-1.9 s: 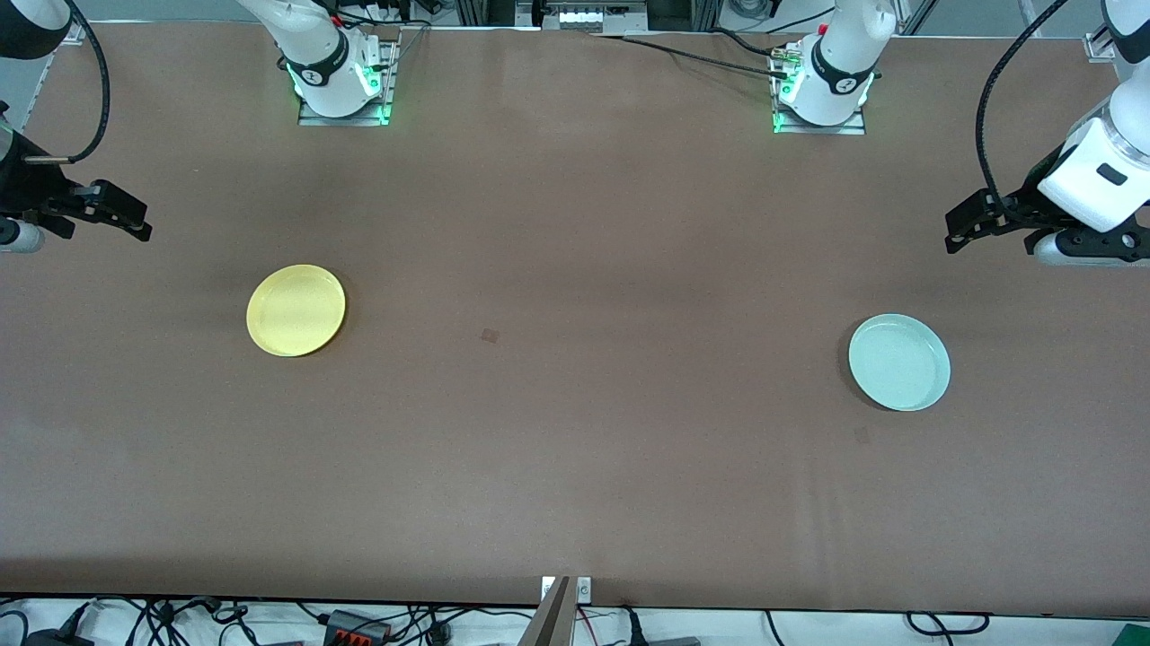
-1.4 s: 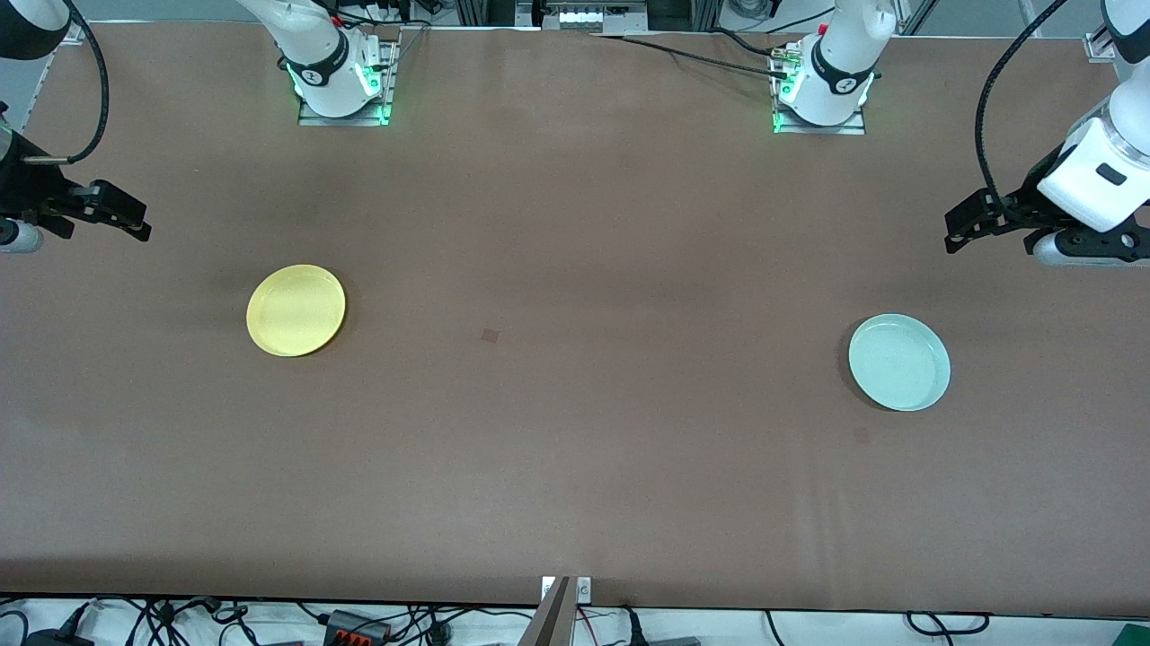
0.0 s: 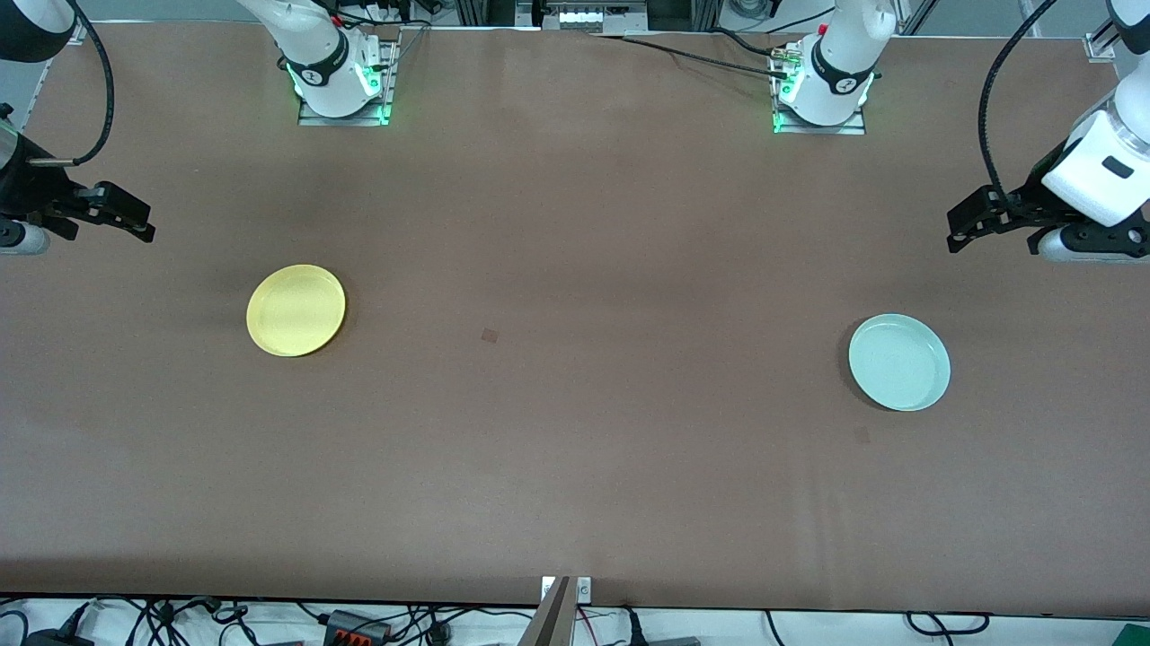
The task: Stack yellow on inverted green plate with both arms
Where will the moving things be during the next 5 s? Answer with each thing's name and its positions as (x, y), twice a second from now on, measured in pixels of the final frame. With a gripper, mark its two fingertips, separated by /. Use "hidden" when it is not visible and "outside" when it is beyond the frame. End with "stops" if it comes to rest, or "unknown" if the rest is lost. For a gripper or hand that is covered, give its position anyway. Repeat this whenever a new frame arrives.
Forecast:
pale green plate: (898, 362) (898, 362) (898, 362) (898, 362) (898, 362) (898, 362) (898, 362) (897, 363) (901, 368) (890, 372) (873, 372)
robot's left gripper: (951, 247)/(1026, 248) (948, 248)/(1020, 249) (936, 276)/(1003, 275) (975, 317)/(1037, 315) (967, 357)/(1020, 360) (936, 358)/(977, 364) (927, 361)/(954, 366) (937, 365)/(939, 366) (947, 376)/(948, 377) (960, 396)/(961, 397) (938, 385)/(940, 386)
robot's right gripper: (76, 234)/(146, 236) (78, 235)/(147, 237) (76, 232)/(146, 233) (108, 245)/(172, 246) (120, 255)/(183, 256) (136, 262)/(196, 262) (170, 280)/(225, 281) (182, 290)/(234, 293) (198, 293)/(245, 298) (214, 300)/(257, 307) (234, 297)/(265, 301)

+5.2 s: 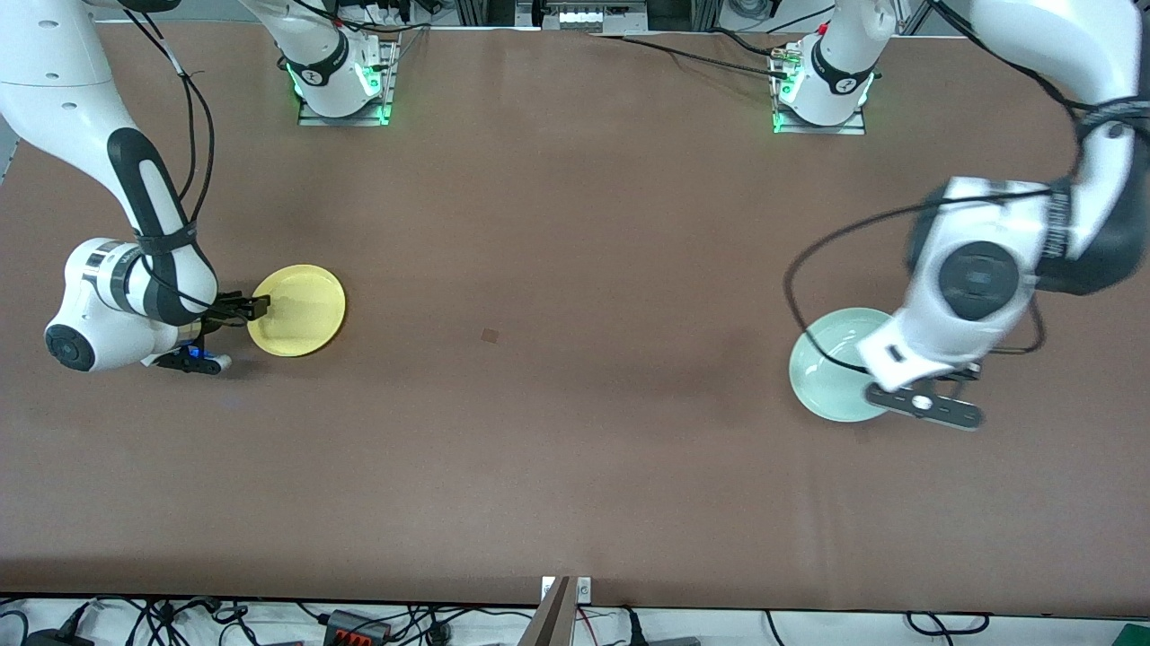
yellow plate: (296, 310) (296, 310) (291, 315) (288, 325) (304, 327) (304, 327) (304, 327) (303, 326) (306, 324) (363, 325) (484, 328)
pale green plate: (848, 364) (790, 351) (744, 337) (720, 332) (710, 328) (703, 327) (678, 331) (637, 342) stops
robot's left gripper: (912, 373)/(914, 374) (842, 339)/(843, 339) (763, 325)/(764, 325) (737, 313)/(737, 312) (722, 308)/(723, 307) (713, 308)/(720, 304) (650, 319)/(684, 311) (597, 330)/(646, 327) (591, 346)/(643, 341) (690, 376)/(750, 376) (824, 377)/(888, 383)
robot's right gripper: (240, 296)/(267, 300) (255, 297)/(258, 297) (247, 303)/(248, 303) (236, 312)/(237, 313) (260, 311)/(261, 312) (256, 311)/(257, 311) (256, 311)/(258, 311) (256, 311)/(257, 311) (253, 311)/(254, 311) (300, 311)/(301, 311) (432, 316)/(433, 316)

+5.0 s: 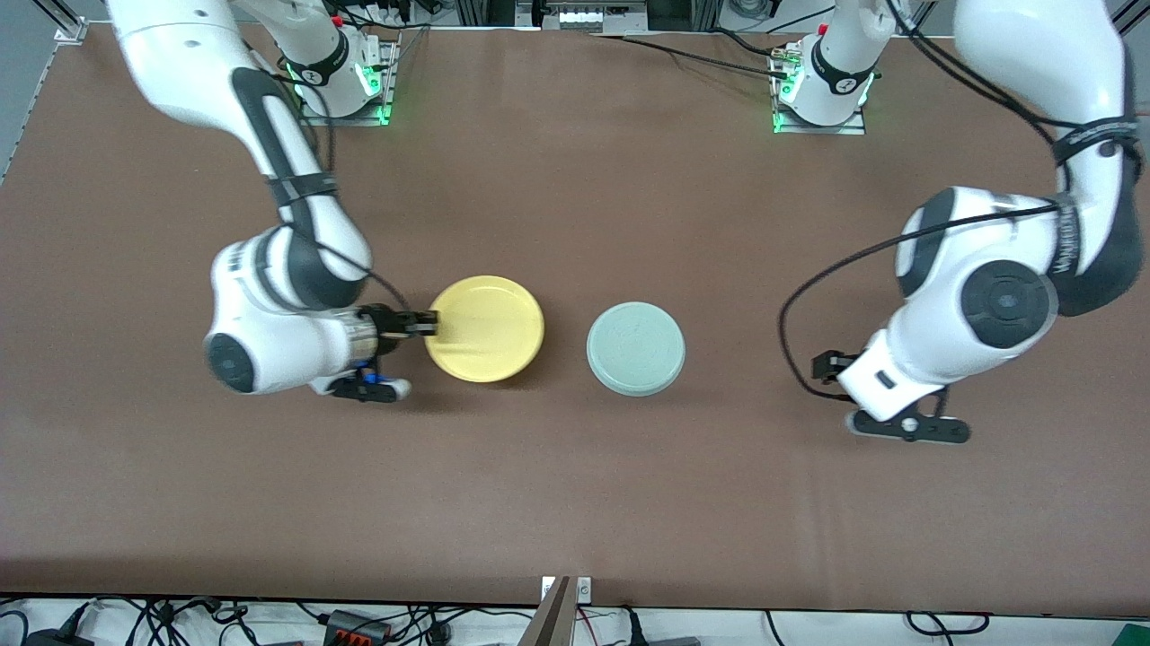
yellow plate: (485, 328) (563, 333) (638, 337) stops
robot's left gripper: (825, 377)/(889, 383) (867, 312)/(935, 316) (900, 259)/(974, 268) (911, 251)/(983, 260) (928, 260)/(1001, 267) (941, 262)/(1012, 267) (940, 254)/(1011, 259) (944, 251)/(1017, 258) (944, 237)/(1017, 244) stops
robot's right gripper: (433, 317)/(434, 317) (563, 315)/(565, 315) (595, 316)/(596, 316) (601, 319)/(602, 320) (601, 321)/(602, 322) (596, 321)/(597, 321) (586, 318)/(606, 324) (495, 328)/(543, 338) (370, 342)/(423, 351) (248, 347)/(298, 362) (133, 340)/(197, 353)

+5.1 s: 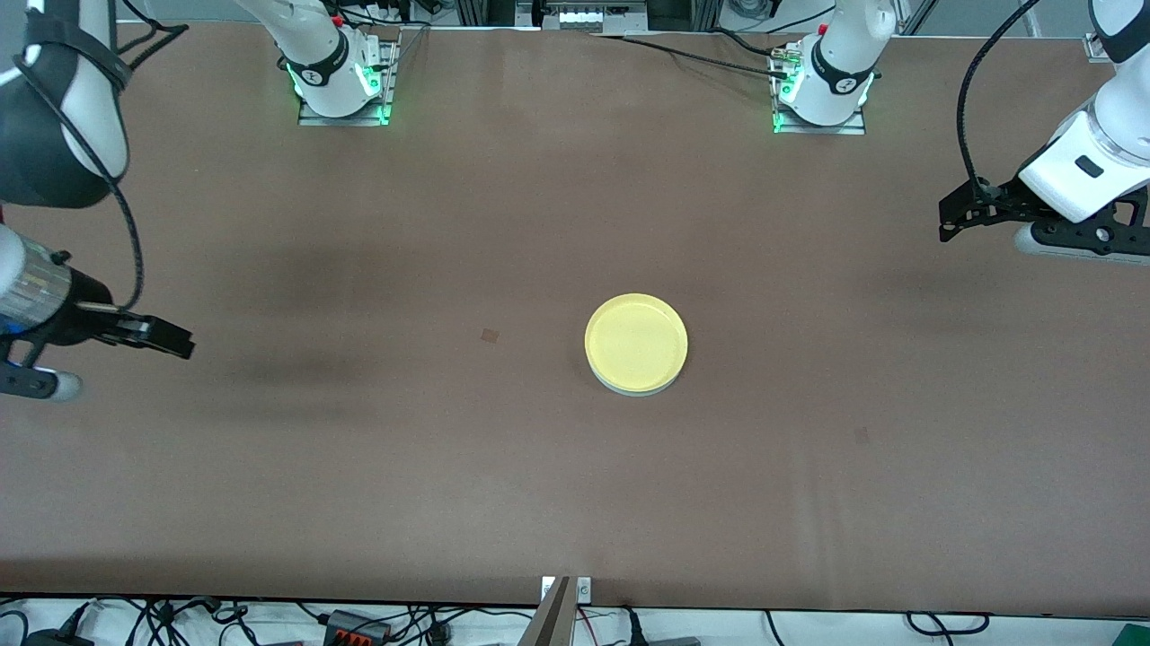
robot's right gripper: (118, 337)/(183, 350) (30, 296)/(102, 304) (36, 264)/(107, 271) (54, 243)/(123, 249) (64, 236)/(133, 241) stops

